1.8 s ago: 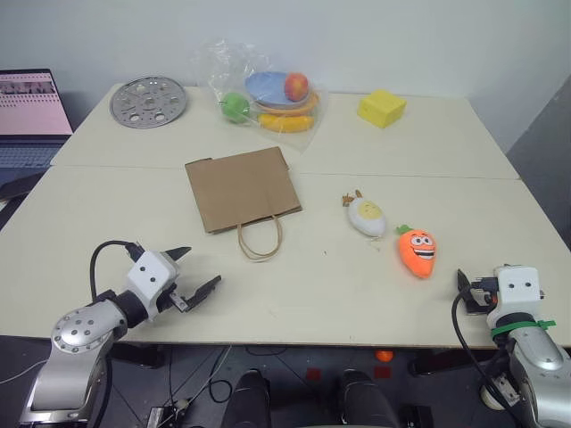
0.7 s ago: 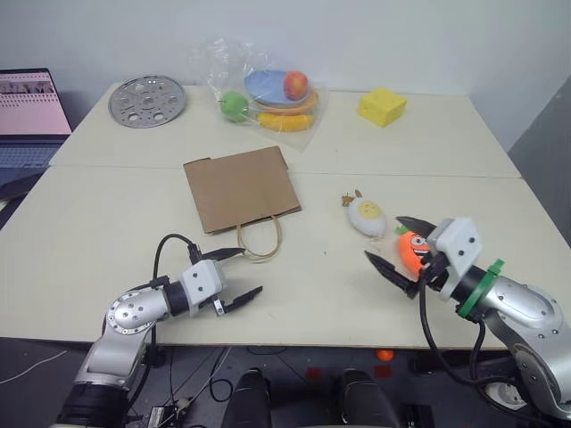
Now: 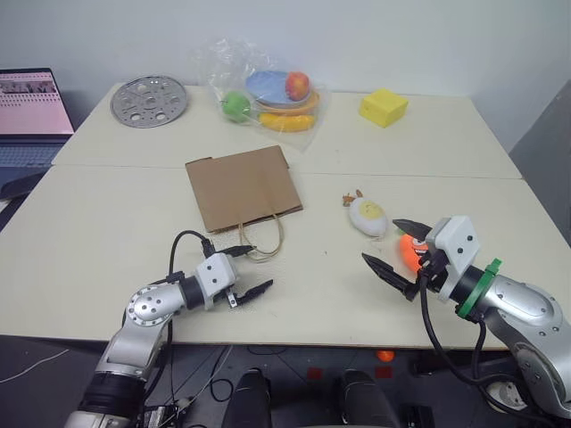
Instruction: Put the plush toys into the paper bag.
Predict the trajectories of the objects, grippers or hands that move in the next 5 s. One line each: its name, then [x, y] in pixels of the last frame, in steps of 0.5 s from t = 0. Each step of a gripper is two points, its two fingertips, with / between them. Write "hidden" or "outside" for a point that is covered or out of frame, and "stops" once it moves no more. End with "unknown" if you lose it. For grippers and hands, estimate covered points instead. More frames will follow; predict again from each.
left gripper: [256, 248]/[273, 281] [266, 252]/[272, 264] [268, 220]/[269, 223] [247, 228]/[251, 237] [238, 245]/[246, 267] [250, 248]/[257, 275] [261, 251]/[264, 277] [262, 254]/[263, 280] [260, 262]/[261, 276] [263, 247]/[264, 251] [265, 211]/[266, 214]
right gripper: [361, 253]/[393, 221] [361, 249]/[393, 219] [358, 245]/[391, 216] [357, 248]/[391, 221] [356, 251]/[390, 224] [357, 249]/[392, 223] [360, 247]/[395, 223] [359, 246]/[395, 222] [359, 245]/[396, 222] [360, 244]/[397, 222] [352, 240]/[382, 220]

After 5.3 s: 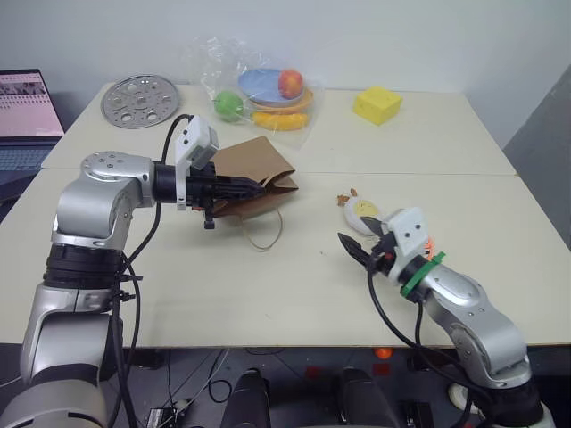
brown paper bag: [243, 181] [266, 186] [270, 201] [265, 198] [254, 182] [259, 194] [257, 188] [255, 190] [256, 188] [256, 189] [251, 192]
white and yellow egg plush toy: [366, 216] [366, 216] [366, 216] [366, 216] [366, 216] [366, 216] [366, 216] [363, 214] [353, 207] [356, 202] [324, 199]
orange carrot plush toy: [416, 251] [416, 251] [416, 251] [416, 251] [416, 251] [416, 251] [416, 251] [416, 251] [416, 251] [413, 250] [405, 247]
left gripper: [264, 188]/[265, 192] [284, 187]/[285, 191] [286, 171]/[287, 173] [267, 91]/[268, 94] [250, 24]/[252, 27] [261, 72]/[263, 75] [272, 115]/[273, 118] [271, 118]/[272, 121] [272, 117]/[273, 120] [272, 116]/[273, 119] [276, 119]/[277, 122]
right gripper: [338, 234]/[360, 218] [305, 208]/[310, 205] [292, 218]/[296, 216] [289, 229]/[293, 227] [290, 234]/[295, 231] [293, 228]/[300, 225] [308, 205]/[325, 196] [353, 215]/[384, 198] [350, 218]/[370, 206] [357, 213]/[367, 205] [328, 210]/[336, 203]

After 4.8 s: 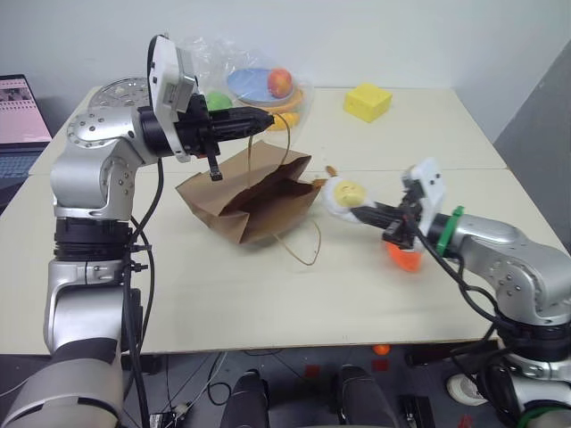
brown paper bag: [251, 192] [251, 192] [255, 194] [258, 197] [268, 195] [268, 194] [269, 195] [270, 196] [257, 195] [254, 197] [251, 200]
white and yellow egg plush toy: [346, 197] [291, 202] hidden [277, 205] [281, 205] [280, 204] [281, 205] [283, 207] [273, 196] [270, 196] [260, 203]
orange carrot plush toy: [405, 247] [405, 247] [408, 247] hidden [414, 249] [417, 247] [372, 231] [314, 211] [299, 194] [293, 188] [285, 201]
left gripper: [273, 118]/[274, 120] [281, 121]/[282, 124] [293, 121]/[294, 123] [294, 124]/[295, 126] [288, 128]/[289, 130] [288, 130]/[289, 133] [290, 130]/[291, 133] [293, 130]/[294, 134] [295, 133]/[296, 136] stops
right gripper: [350, 210]/[359, 202] [295, 211]/[302, 204] [261, 208]/[269, 198] [261, 205]/[280, 185] [353, 228]/[384, 206] [389, 249]/[428, 235] [356, 235]/[383, 225] [310, 213]/[320, 206] [295, 193]/[305, 188] [290, 188]/[300, 182] [276, 215]/[298, 191]

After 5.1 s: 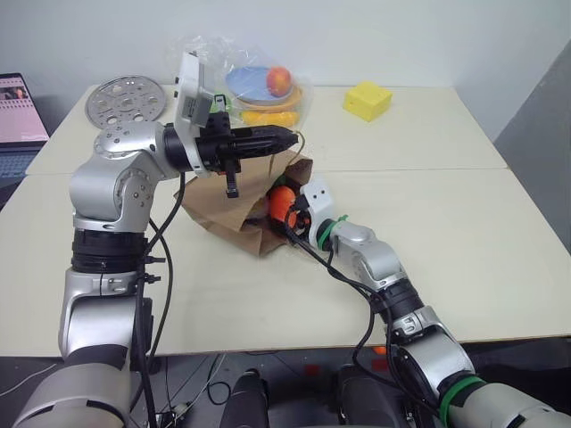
brown paper bag: [250, 201] [252, 202] [252, 202] [252, 202] [268, 201] [294, 200] [283, 205] [280, 213] [281, 213] [290, 212] [288, 209]
white and yellow egg plush toy: [258, 205] [260, 207] [260, 207] [260, 207] [275, 207] [301, 206] [285, 207] [284, 219] [285, 219] [294, 218] hidden
orange carrot plush toy: [283, 204] [288, 210] [292, 210] [293, 210] [299, 199] [309, 180] [299, 188] [291, 193] [294, 193] [301, 193] [295, 189]
left gripper: [297, 136]/[298, 139] [297, 136]/[298, 140] [297, 137]/[298, 140] [296, 138]/[297, 141] [283, 114]/[284, 117] [260, 73]/[263, 78] [251, 104]/[256, 111] [241, 143]/[249, 152] [219, 206]/[250, 243] [269, 213]/[304, 242] [266, 205]/[297, 224]
right gripper: [272, 222]/[298, 193] [277, 218]/[310, 193] [291, 239]/[314, 219] [300, 264]/[315, 244] [315, 224]/[321, 214] [330, 160]/[332, 156] [313, 171]/[315, 161] [298, 185]/[301, 170] [321, 205]/[332, 152] [342, 212]/[352, 156] [352, 212]/[365, 158]

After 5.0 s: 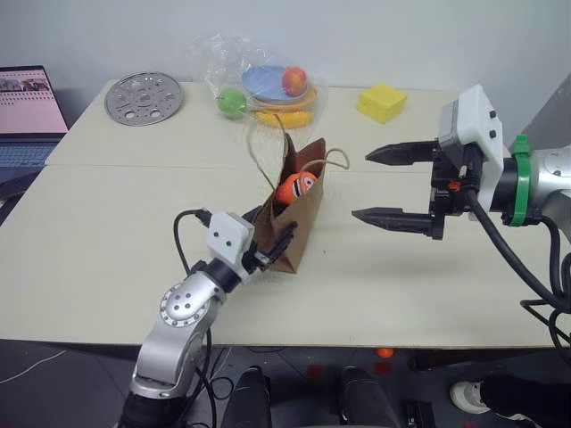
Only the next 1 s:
brown paper bag: [288, 209] [284, 202] [327, 195]
left gripper: [266, 205]/[297, 224] [256, 214]/[262, 216] [276, 192]/[277, 194]
right gripper: [352, 212]/[365, 158] [358, 202]/[375, 152] [408, 157]/[430, 111]

